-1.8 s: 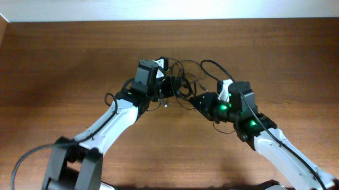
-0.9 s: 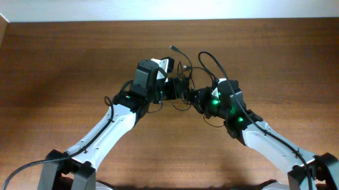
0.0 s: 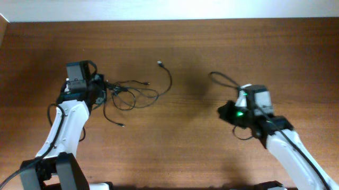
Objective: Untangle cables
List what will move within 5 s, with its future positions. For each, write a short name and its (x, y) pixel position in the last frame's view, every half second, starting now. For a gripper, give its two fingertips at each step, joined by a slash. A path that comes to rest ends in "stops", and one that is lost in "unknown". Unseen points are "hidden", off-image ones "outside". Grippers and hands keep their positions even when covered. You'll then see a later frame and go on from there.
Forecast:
thin black cable: (121, 96) (149, 93) (174, 88) (180, 85) (179, 86) (173, 87) (168, 89) (146, 82) (169, 106) (175, 121) (181, 119)
black USB cable: (139, 92) (158, 89) (175, 85) (181, 82) (179, 84) (173, 83) (168, 85) (147, 80) (171, 104) (176, 120) (182, 118)
black USB cable: (128, 95) (153, 92) (175, 88) (181, 85) (180, 87) (174, 88) (169, 91) (149, 85) (172, 108) (175, 125) (180, 123)
robot's left gripper: (103, 84)/(103, 84) (166, 75)/(166, 75) (168, 68)/(168, 68) (186, 82)/(186, 82) (159, 69)/(159, 69) (175, 76)/(175, 76) (162, 64)/(162, 64) (142, 60)/(142, 60) (159, 84)/(159, 84) (174, 94)/(174, 94) (171, 92)/(173, 90)
robot's right gripper: (220, 109)/(220, 109) (207, 99)/(214, 102) (176, 102)/(182, 108) (188, 84)/(189, 84) (195, 95)/(195, 95) (187, 83)/(194, 85) (184, 100)/(184, 100) (208, 91)/(219, 94) (176, 102)/(189, 95) (174, 105)/(175, 104) (182, 98)/(182, 98)

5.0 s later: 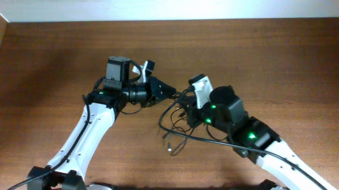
thin black cable: (181, 119) (183, 113) (181, 115) (179, 115) (179, 114) (177, 113) (178, 102) (179, 90) (170, 83) (164, 71) (160, 61)
black USB cable: (182, 118) (185, 111) (183, 113) (182, 113) (181, 112) (180, 113) (182, 106) (194, 97) (185, 88) (172, 78) (166, 68)
black USB cable: (180, 123) (182, 117) (180, 119) (178, 118) (177, 117) (176, 118) (180, 110) (191, 99) (182, 90) (172, 81) (165, 71)
robot's left gripper: (171, 92)/(173, 90) (163, 90)/(166, 77) (163, 67)/(171, 79) (170, 63)/(180, 79) (168, 74)/(177, 90) (172, 75)/(181, 89) (162, 65)/(162, 65) (136, 62)/(136, 62) (125, 69)/(125, 69) (138, 63)/(138, 63) (141, 31)/(141, 31)
robot's right gripper: (182, 98)/(182, 98) (181, 93)/(181, 93) (180, 98)/(180, 98) (179, 99)/(179, 99) (179, 98)/(179, 98) (176, 100)/(176, 100) (186, 102)/(187, 102) (230, 111)/(232, 111) (256, 105)/(259, 107) (213, 96)/(224, 98) (182, 76)/(193, 79)

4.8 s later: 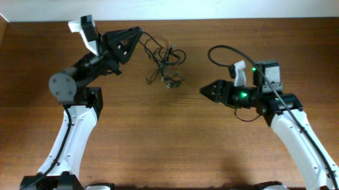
thin black cable: (162, 59) (157, 63) (148, 69) (150, 78) (151, 88) (144, 86) (137, 84) (134, 85) (133, 84) (138, 81) (146, 76)
black USB cable: (167, 66) (163, 71) (150, 75) (152, 86) (151, 97) (150, 94) (147, 87) (145, 87) (145, 87) (149, 87) (156, 87)
black USB cable: (167, 69) (162, 74) (150, 78) (152, 89) (152, 99) (151, 95) (146, 88) (143, 87) (143, 87) (148, 87) (156, 87)
robot's left gripper: (141, 31)/(141, 31) (141, 32)/(141, 32) (143, 35)/(143, 35) (149, 48)/(149, 48) (145, 38)/(145, 38) (134, 46)/(134, 46) (125, 76)/(125, 76) (101, 123)/(110, 101) (117, 91)/(121, 85) (134, 104)/(135, 87) (137, 95)/(137, 95)
robot's right gripper: (201, 91)/(212, 95) (154, 84)/(161, 89) (164, 75)/(168, 83) (161, 82)/(170, 95) (168, 78)/(177, 89) (182, 92)/(182, 92) (216, 89)/(219, 92) (207, 96)/(215, 100) (209, 96)/(219, 101) stops

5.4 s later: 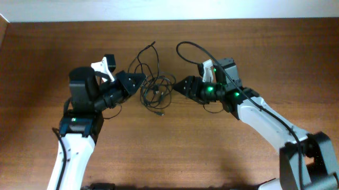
thin black cable: (150, 77) (136, 83) (123, 90) (118, 93) (126, 92) (129, 95) (122, 103) (114, 106) (109, 104) (105, 102) (103, 101)
black USB cable: (157, 92) (169, 95) (180, 98) (191, 100) (200, 100) (225, 104) (259, 114) (267, 118) (265, 118) stops
black USB cable: (158, 91) (170, 95) (182, 99) (192, 101) (201, 101) (226, 106) (261, 115) (270, 120) (268, 120) stops
robot's left gripper: (144, 76)/(144, 76) (140, 62)/(140, 62) (72, 60)/(72, 60) (65, 68)/(65, 68) (68, 65)/(68, 65) (26, 69)/(26, 69) (5, 76)/(5, 76) outside outside (31, 75)/(35, 70) (108, 91)/(124, 73)
robot's right gripper: (173, 86)/(182, 92) (195, 99)/(195, 99) (246, 92)/(249, 94) (207, 97)/(222, 101) (195, 112)/(195, 112) (248, 108)/(248, 108) (294, 122)/(294, 122) (302, 123)/(313, 138) (298, 124)/(311, 140) (278, 112)/(294, 126) (278, 110)/(295, 125)

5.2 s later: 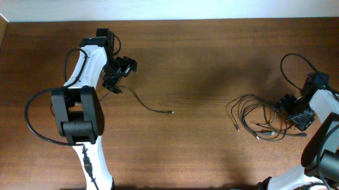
thin black cable: (103, 101) (79, 109) (50, 123) (33, 131) stops
black USB cable: (262, 118) (262, 118) (262, 118) (252, 116) (245, 116) (245, 116) (245, 115) (242, 115) (212, 92) (208, 99) (208, 99)
black USB cable: (266, 120) (266, 120) (266, 120) (256, 119) (249, 118) (249, 118) (248, 118) (245, 117) (214, 94) (208, 101) (208, 101)
robot's left gripper: (123, 91)/(136, 72) (115, 97)/(115, 97) (53, 124)/(54, 120) (74, 79)/(81, 66) (138, 62)/(160, 55) (138, 63)/(160, 55) (138, 63)/(160, 55) (138, 64)/(160, 56) (135, 64)/(158, 56) stops
robot's right gripper: (277, 110)/(295, 125) (278, 110)/(295, 125) (278, 110)/(295, 125) (264, 107)/(265, 107) (241, 86)/(252, 90) (250, 115)/(258, 124) (251, 103)/(266, 119) (250, 130)/(251, 132) (227, 93)/(232, 97) (224, 93)/(239, 99) (234, 92)/(241, 96)

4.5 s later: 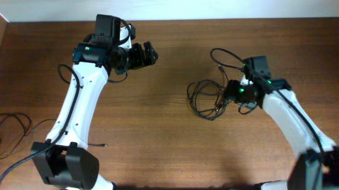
black USB cable: (208, 99) (208, 99) (205, 99) (206, 97) (212, 99) (209, 95) (208, 98) (208, 101) (207, 99) (205, 96) (184, 74)
black USB cable: (208, 101) (208, 101) (205, 101) (205, 102) (211, 105) (208, 101) (206, 104) (204, 107) (204, 106) (202, 104) (182, 81)
robot's left gripper: (135, 64)/(158, 56) (134, 65)/(158, 57) (134, 65)/(158, 58) (145, 64)/(162, 60) (185, 64)/(206, 74) (198, 62)/(217, 75) (212, 68)/(212, 68) (201, 66)/(211, 79) (220, 71)/(223, 84) (217, 66)/(217, 66) (178, 36)/(178, 36)
robot's right gripper: (224, 93)/(239, 99) (234, 92)/(241, 96) (230, 94)/(230, 94) (225, 66)/(225, 66) (225, 70)/(225, 70) (228, 64)/(228, 64) (227, 65)/(227, 65) (227, 66)/(227, 66) (226, 68)/(226, 68) (225, 68)/(225, 68) (229, 67)/(240, 75)

